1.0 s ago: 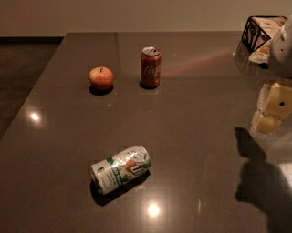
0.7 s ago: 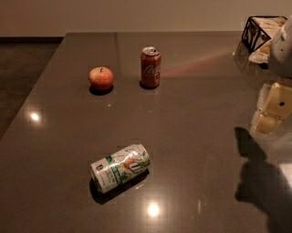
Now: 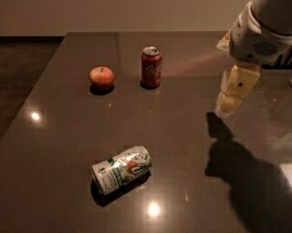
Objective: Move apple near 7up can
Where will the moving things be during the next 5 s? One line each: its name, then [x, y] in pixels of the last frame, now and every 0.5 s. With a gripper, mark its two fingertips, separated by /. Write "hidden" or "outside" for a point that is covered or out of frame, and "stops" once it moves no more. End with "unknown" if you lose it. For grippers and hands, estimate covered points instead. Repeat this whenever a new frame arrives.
red apple: [101, 78] [101, 78] [101, 78] [101, 78] [101, 78] [101, 78] [101, 78] [101, 78] [101, 80] [106, 77] [117, 83]
robot gripper: [221, 115]/[218, 46] [188, 105]/[190, 44] [156, 94]/[163, 42] [127, 87]/[135, 40] [115, 84]/[121, 42] [108, 85]/[113, 47] [104, 93]/[109, 55] [99, 97]/[103, 60] [100, 94]/[102, 73] [106, 90]/[105, 70] [120, 96]/[113, 75]

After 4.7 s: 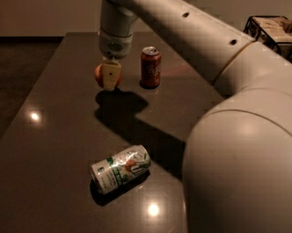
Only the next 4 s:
red apple: [108, 76] [122, 86] [128, 101] [125, 113] [125, 120] [125, 126] [126, 129] [126, 132] [124, 132]
robot gripper: [109, 89]/[106, 69] [126, 100]/[116, 79] [137, 116]/[117, 91] [138, 127]/[111, 103] [140, 133]/[108, 113] [142, 136]/[107, 122] [144, 138]/[107, 129] [144, 140]/[107, 132] [141, 139]/[103, 130]

